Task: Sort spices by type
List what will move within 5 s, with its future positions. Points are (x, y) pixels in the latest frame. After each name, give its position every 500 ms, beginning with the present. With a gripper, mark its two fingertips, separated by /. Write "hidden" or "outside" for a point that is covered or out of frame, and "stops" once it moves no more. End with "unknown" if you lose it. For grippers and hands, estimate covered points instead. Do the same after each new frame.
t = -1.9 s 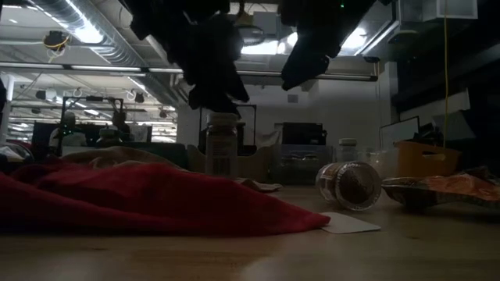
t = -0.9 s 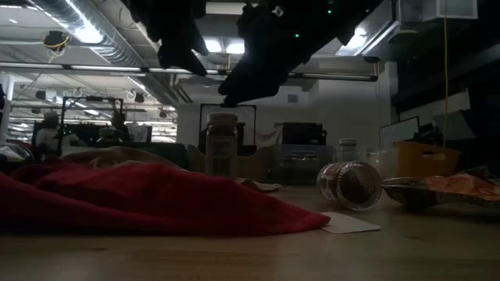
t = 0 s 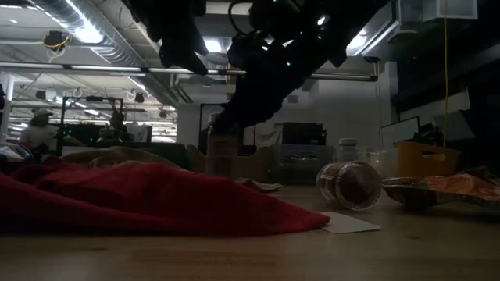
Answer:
clear spice jar with barcode label: (223, 148) (275, 100) (337, 108) (355, 140) (351, 157) stops
robot's left gripper: (205, 73)/(206, 55) (205, 74)/(204, 57) (206, 73)/(205, 58) (206, 73)/(205, 58) (205, 74)/(205, 58) (205, 74)/(205, 58) (205, 74)/(205, 58) (132, 90)/(137, 71) outside/(10, 41) outside outside
robot's right gripper: (215, 125)/(220, 130) (267, 78)/(269, 86) (328, 92)/(334, 94) (342, 126)/(351, 125) (343, 147)/(352, 145) (344, 150)/(354, 149) (355, 150)/(364, 149) (373, 132)/(380, 131) (380, 127)/(387, 126) stops

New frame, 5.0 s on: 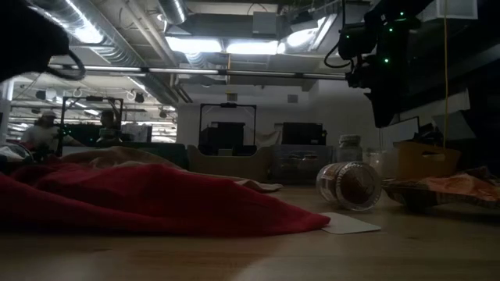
spice bottle with yellow lid: (6, 159) (19, 158) hidden hidden hidden hidden hidden hidden hidden hidden (2, 87)
red cloth: (141, 201) (148, 204) stops
white card: (344, 222) (360, 230) (365, 230) (370, 230) stops
robot's left gripper: outside outside outside (9, 79)/(32, 70) outside outside outside outside outside outside outside
robot's right gripper: (380, 127)/(387, 126) (380, 127)/(386, 125) (375, 125)/(382, 126) (337, 108)/(340, 113) (329, 96)/(327, 102) stops

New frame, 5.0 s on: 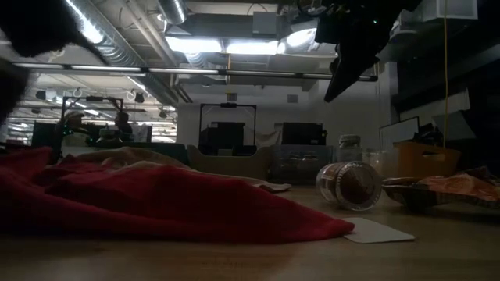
spice bottle with yellow lid: (2, 87) (127, 69) (187, 74) (218, 70) (248, 66) (258, 52) (263, 51) (259, 54) (257, 53) (259, 55) (261, 60)
robot's left gripper: outside (82, 74)/(118, 46) (158, 69)/(192, 52) (222, 64)/(248, 48) (231, 56)/(255, 38) (241, 41)/(264, 22) (256, 43)/(276, 23) (250, 47)/(272, 27) (249, 44)/(272, 23) (252, 48)/(274, 26) (251, 54)/(276, 31)
robot's right gripper: (330, 94)/(327, 100) (309, 92)/(303, 100) (289, 75)/(280, 78) (284, 75)/(275, 70) (273, 59)/(268, 53) (273, 59)/(268, 51) (274, 60)/(268, 51) (261, 73)/(258, 58) (259, 66)/(253, 52) (257, 78)/(254, 61) (257, 78)/(254, 63)

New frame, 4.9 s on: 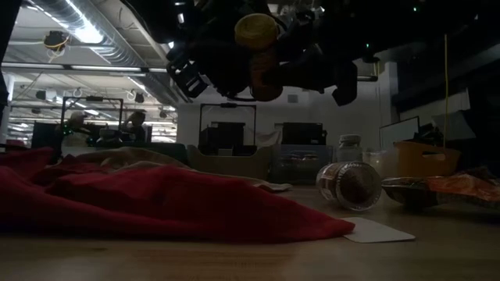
spice bottle with yellow lid: (261, 57) (264, 71) (273, 94) (279, 107) (267, 89) (254, 60) (252, 52) (253, 52) (255, 55) stops
robot's left gripper: (251, 48)/(274, 27) (256, 68)/(278, 38) (249, 83)/(270, 55) (255, 86)/(267, 55) (240, 60)/(241, 34) (203, 67)/(200, 35) (237, 51)/(235, 30) (243, 45)/(245, 26) (243, 49)/(247, 34) (266, 50)/(273, 34) (272, 54)/(278, 43)
robot's right gripper: (257, 77)/(254, 62) (262, 92)/(258, 78) (274, 113)/(271, 99) (282, 124)/(279, 111) (261, 97)/(266, 97) (249, 62)/(250, 73) (247, 49)/(248, 62) (246, 43)/(248, 58) (247, 57)/(250, 71) stops

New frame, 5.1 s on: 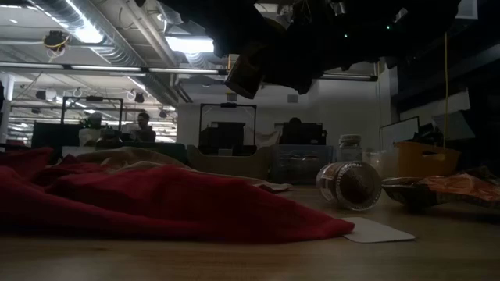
spice bottle with yellow lid: (255, 59) (229, 78) (204, 98) (179, 118) (177, 127) (175, 137) (173, 147) (173, 150) (174, 153) (175, 155) (177, 156)
robot's left gripper: (272, 54)/(278, 44) (245, 54)/(252, 48) (202, 95)/(211, 97) (183, 115)/(194, 116) (175, 128)/(188, 127) (178, 136)/(190, 135) (175, 143)/(187, 143) (178, 149)/(191, 148) (179, 150)/(191, 149) (182, 135)/(194, 133) (181, 126)/(193, 124)
robot's right gripper: (248, 58)/(250, 72) (250, 58)/(255, 74) (280, 47)/(281, 62) (304, 47)/(305, 57) (305, 47)/(306, 57) (304, 46)/(306, 56) (304, 46)/(306, 56) (305, 47)/(306, 57) (306, 51)/(307, 60) (305, 52)/(307, 61) (292, 67)/(294, 74)

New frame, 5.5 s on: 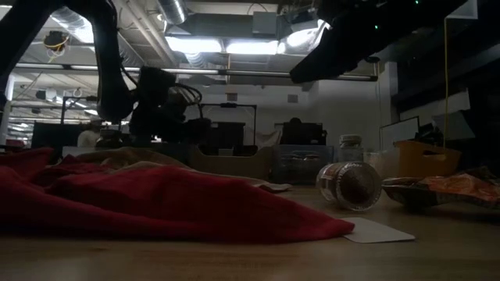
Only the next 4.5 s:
robot's left gripper: (190, 137)/(202, 137) (187, 145)/(200, 145) (189, 146)/(202, 145) (189, 145)/(204, 144) (196, 132)/(212, 132) (192, 109)/(208, 109) (173, 97)/(182, 89) (63, 108)/(61, 75) outside outside
robot's right gripper: (289, 74)/(292, 80) (290, 74)/(293, 80) (290, 74)/(293, 80) (290, 74)/(293, 80) (290, 74)/(293, 80) (291, 72)/(292, 79) (306, 85)/(300, 93) (314, 87)/(304, 97) stops

